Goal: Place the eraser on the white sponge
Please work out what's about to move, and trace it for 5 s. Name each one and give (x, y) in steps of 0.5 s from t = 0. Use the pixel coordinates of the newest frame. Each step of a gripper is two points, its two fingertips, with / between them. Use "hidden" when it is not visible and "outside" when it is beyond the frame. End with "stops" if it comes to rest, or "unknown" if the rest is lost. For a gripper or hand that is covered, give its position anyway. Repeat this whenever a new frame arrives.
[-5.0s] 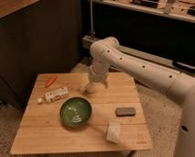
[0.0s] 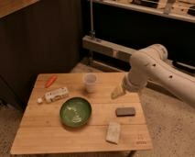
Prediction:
robot's right gripper: (136, 95)/(113, 99) (129, 97)/(106, 103) (127, 98)/(104, 106) (122, 98)/(100, 109) (126, 102)/(104, 110) (133, 102)/(116, 107) (130, 96)/(117, 107) (124, 95)/(112, 108) (119, 95)/(106, 108) (122, 94)/(113, 108) (126, 96)/(121, 112)

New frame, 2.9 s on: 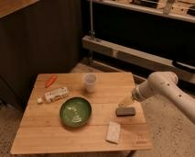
robot's right gripper: (133, 96)/(120, 107) (125, 95)/(112, 107) (119, 95)/(106, 108) (120, 94)/(111, 108) (125, 95)/(120, 111) (126, 100)/(123, 117) (132, 102)/(128, 121) (131, 102)/(128, 120) (131, 103)/(128, 120) (130, 105)/(128, 118) (129, 105)/(128, 118)

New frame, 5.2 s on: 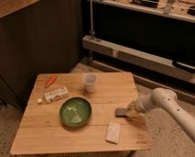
dark gray eraser: (125, 112) (125, 110) (124, 111) (124, 111) (125, 111) (125, 111) (125, 111) (125, 111) (125, 111) (125, 110) (129, 109)
robot's right gripper: (129, 107)/(128, 115) (128, 108)/(127, 115) (125, 112)/(124, 115) (126, 110)/(124, 117) (130, 105)/(126, 121) (132, 104)/(127, 121) (132, 104)/(127, 121) (133, 104)/(128, 121) (131, 107)/(128, 118) (129, 111)/(129, 114) (137, 111)/(136, 112)

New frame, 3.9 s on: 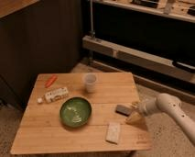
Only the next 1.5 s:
dark gray eraser: (125, 111) (125, 110) (128, 109) (133, 107)
robot's right gripper: (132, 106)/(128, 119) (130, 110)/(129, 114) (134, 110)/(134, 112) (140, 108)/(138, 116)

